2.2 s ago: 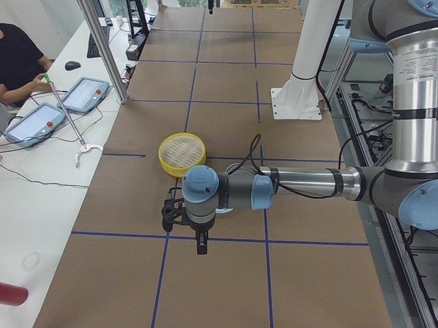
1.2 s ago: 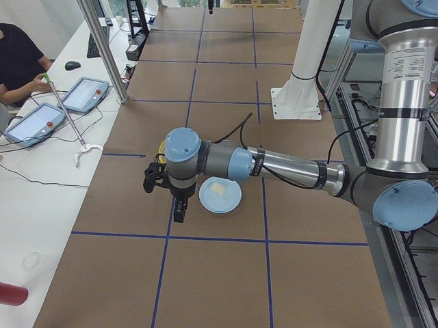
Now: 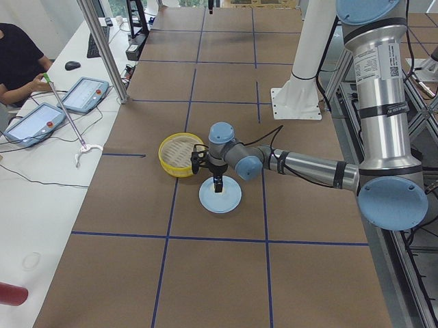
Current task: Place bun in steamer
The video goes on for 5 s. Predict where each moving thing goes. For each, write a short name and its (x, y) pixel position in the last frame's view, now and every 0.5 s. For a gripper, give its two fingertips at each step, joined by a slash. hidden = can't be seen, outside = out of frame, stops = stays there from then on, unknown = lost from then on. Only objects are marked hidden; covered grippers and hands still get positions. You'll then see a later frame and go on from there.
pale white bun: (218, 188) (218, 188) (218, 188) (218, 188) (218, 188) (218, 188) (218, 188) (218, 187) (209, 178) (194, 166) (180, 153)
left black gripper: (218, 192)/(218, 187) (220, 198)/(220, 191) (219, 197)/(219, 190) (219, 196)/(219, 189) (219, 195)/(219, 189) (220, 195)/(220, 189) (219, 193)/(219, 188) (219, 192)/(219, 187) (209, 183)/(209, 178) (195, 170)/(195, 166) (180, 157)/(181, 153)

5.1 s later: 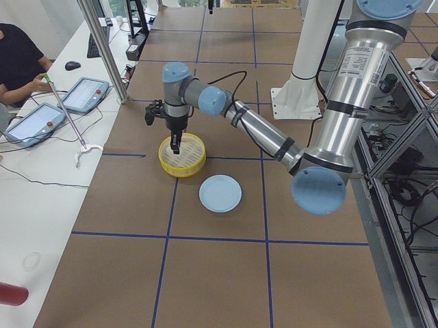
pale white bun: (176, 149) (180, 146) (183, 144) (184, 147) (183, 152) stops
left black gripper: (176, 154)/(177, 149) (180, 151)/(180, 146) (184, 148)/(184, 143) (184, 149)/(185, 145) (182, 152)/(183, 148) (181, 150)/(181, 145) (181, 169)/(182, 164) (182, 204)/(183, 198) (183, 240)/(185, 233) (189, 248)/(190, 241) (194, 252)/(195, 245)

